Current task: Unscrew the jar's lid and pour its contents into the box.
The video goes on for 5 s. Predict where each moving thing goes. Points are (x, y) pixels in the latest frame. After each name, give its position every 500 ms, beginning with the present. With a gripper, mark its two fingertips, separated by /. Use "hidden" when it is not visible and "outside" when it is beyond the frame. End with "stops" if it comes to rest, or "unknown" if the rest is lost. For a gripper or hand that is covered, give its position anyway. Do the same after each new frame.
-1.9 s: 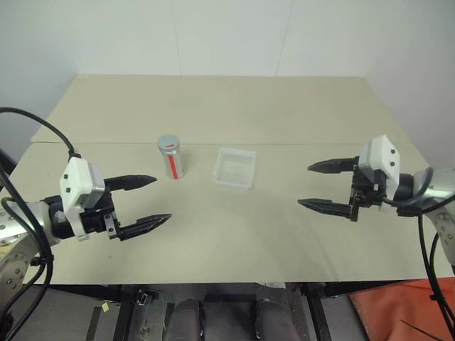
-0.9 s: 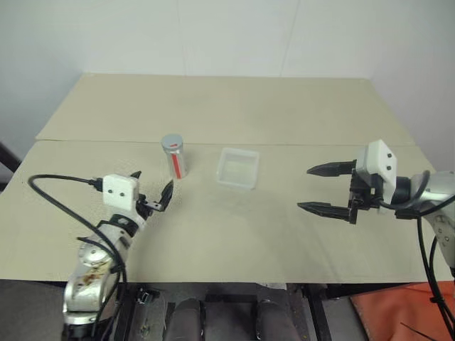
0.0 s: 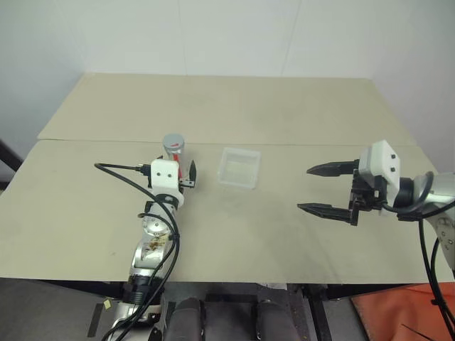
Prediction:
silver jar with red stripe: (176, 158) (176, 158) (176, 158) (183, 154) (181, 149) (198, 157) (218, 164) (222, 165) (222, 165) (223, 184) (225, 202)
grey lid with red arrow: (173, 141) (173, 141) (173, 141) (182, 138) (178, 129) (195, 136) (218, 143) (223, 144) (223, 144) (225, 164) (227, 184)
left gripper: (163, 156)/(193, 159) (164, 151)/(194, 151) (164, 152)/(194, 152) (173, 150)/(192, 148) (175, 143)/(194, 147) (196, 150)/(211, 162) (216, 154)/(230, 173) (220, 155)/(234, 174) (220, 155)/(234, 173) (224, 171)/(234, 195) (227, 187)/(234, 216)
right gripper: (306, 171)/(296, 205) (306, 170)/(296, 205) (306, 170)/(296, 205) (306, 170)/(296, 205) (299, 155)/(288, 191) (265, 130)/(252, 162) (228, 117)/(213, 147) (215, 126)/(198, 156) (214, 131)/(202, 152) (209, 150)/(211, 183) (204, 170)/(220, 213)

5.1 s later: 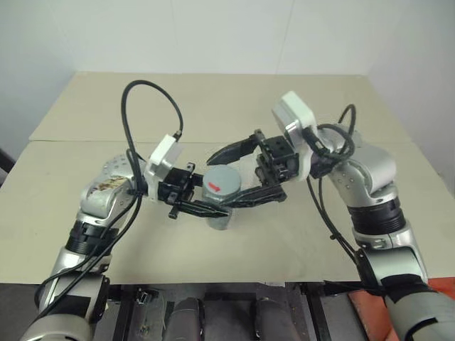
silver jar with red stripe: (220, 200) (209, 182) (223, 167) (217, 168) (212, 170) (213, 169) (220, 169) (214, 170) (206, 172) (207, 173) (215, 169)
grey lid with red arrow: (222, 182) (210, 163) (224, 148) (218, 149) (211, 149) (213, 148) (220, 150) (214, 151) (205, 152) (207, 153) (216, 149)
left gripper: (223, 185)/(229, 214) (209, 170)/(220, 188) (221, 158)/(235, 173) (216, 160)/(229, 175) (210, 161)/(223, 177) (213, 160)/(225, 176) (219, 160)/(232, 177) (214, 162)/(226, 179) (205, 163)/(217, 180) (206, 164)/(219, 180) (214, 161)/(227, 176)
right gripper: (206, 163)/(220, 205) (236, 131)/(224, 165) (230, 130)/(206, 153) (234, 134)/(213, 160) (238, 139)/(220, 167) (234, 136)/(216, 166) (220, 127)/(199, 156) (224, 132)/(203, 160) (236, 139)/(219, 168) (245, 141)/(229, 170) (228, 131)/(209, 159)

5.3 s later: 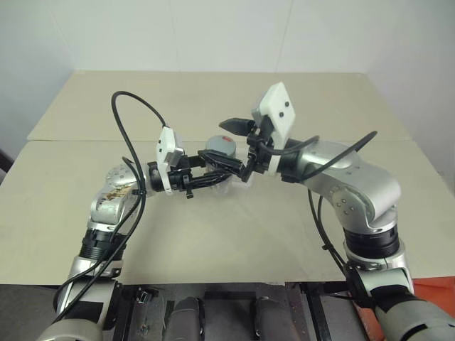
silver jar with red stripe: (220, 167) (215, 168) (208, 169) (209, 169) (214, 169) (216, 169) (214, 169) (209, 167) (207, 169) (210, 170) (213, 170)
grey lid with red arrow: (221, 146) (215, 147) (208, 148) (209, 148) (215, 148) (216, 148) (215, 148) (209, 146) (207, 148) (210, 150) (213, 149)
left gripper: (219, 158)/(232, 174) (214, 159)/(227, 175) (207, 160)/(220, 176) (209, 161)/(221, 177) (214, 161)/(227, 177) (216, 161)/(229, 177) (214, 161)/(227, 176) (209, 159)/(221, 175) (207, 161)/(219, 178) (210, 162)/(222, 179) (213, 162)/(226, 179)
right gripper: (218, 125)/(197, 152) (224, 129)/(203, 156) (229, 133)/(209, 160) (230, 134)/(211, 163) (225, 131)/(207, 161) (217, 126)/(198, 154) (219, 129)/(200, 156) (227, 134)/(209, 162) (239, 135)/(221, 161) (236, 134)/(221, 163) (222, 133)/(206, 163)

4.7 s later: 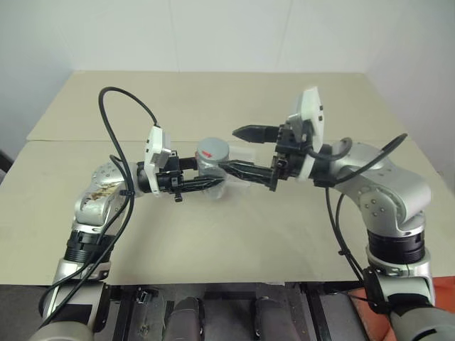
silver jar with red stripe: (213, 170) (213, 170) (213, 171) (213, 173) (210, 187) (200, 171) (195, 158) (192, 128) (224, 109) (241, 128) (215, 101)
grey lid with red arrow: (213, 150) (213, 149) (213, 150) (213, 152) (232, 139) (268, 158) (286, 177) (288, 177) (296, 178) (295, 178) (291, 177)
left gripper: (213, 162)/(225, 179) (213, 162)/(226, 178) (213, 163)/(226, 179) (213, 164)/(225, 181) (210, 178)/(220, 197) (199, 164)/(213, 179) (192, 153)/(208, 165) (195, 116)/(201, 130) (227, 107)/(237, 102) (247, 128)/(255, 129) (214, 100)/(226, 96)
right gripper: (232, 133)/(218, 164) (215, 133)/(198, 162) (210, 134)/(196, 158) (208, 138)/(196, 160) (229, 125)/(216, 145) (267, 147)/(254, 158) (286, 166)/(273, 172) (291, 141)/(273, 160) (281, 153)/(269, 178) stops

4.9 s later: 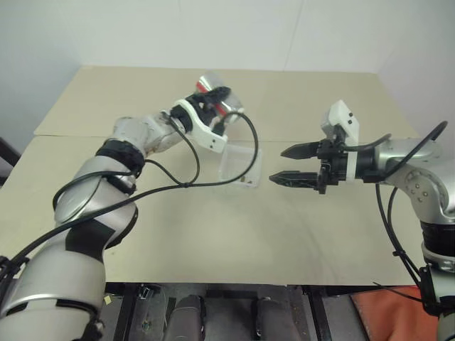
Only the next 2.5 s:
silver jar with red stripe: (220, 97) (198, 119) (188, 151) (189, 158) (186, 159) (184, 159)
left gripper: (220, 97)/(231, 90) (191, 112)/(208, 120) (179, 145)/(197, 148) (180, 151)/(200, 153) (174, 158)/(202, 163) (161, 164)/(182, 188)

